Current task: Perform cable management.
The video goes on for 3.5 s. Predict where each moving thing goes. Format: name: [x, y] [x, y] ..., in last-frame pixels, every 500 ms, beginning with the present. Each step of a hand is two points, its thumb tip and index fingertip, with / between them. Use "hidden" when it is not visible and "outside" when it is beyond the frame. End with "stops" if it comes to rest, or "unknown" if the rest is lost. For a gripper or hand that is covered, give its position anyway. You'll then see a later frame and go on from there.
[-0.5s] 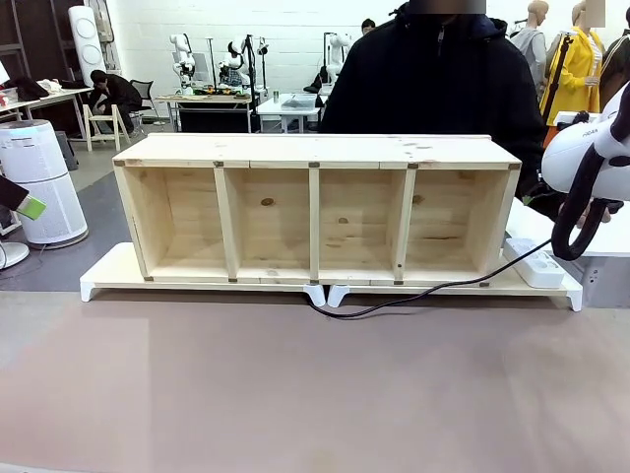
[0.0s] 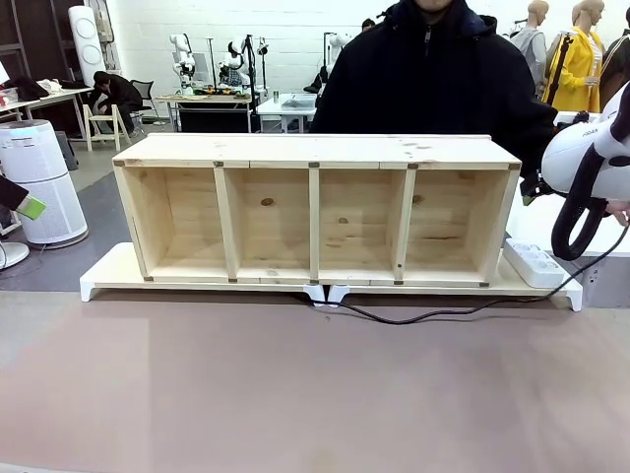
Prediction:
black power cable with plug: [479, 307] [483, 313] [487, 319] [482, 315] [484, 317] stops
human hand: [623, 223]/[628, 221] outside outside [538, 227]/[545, 229] [527, 235]/[535, 240] [516, 237]/[528, 245] [508, 233]/[527, 243] outside

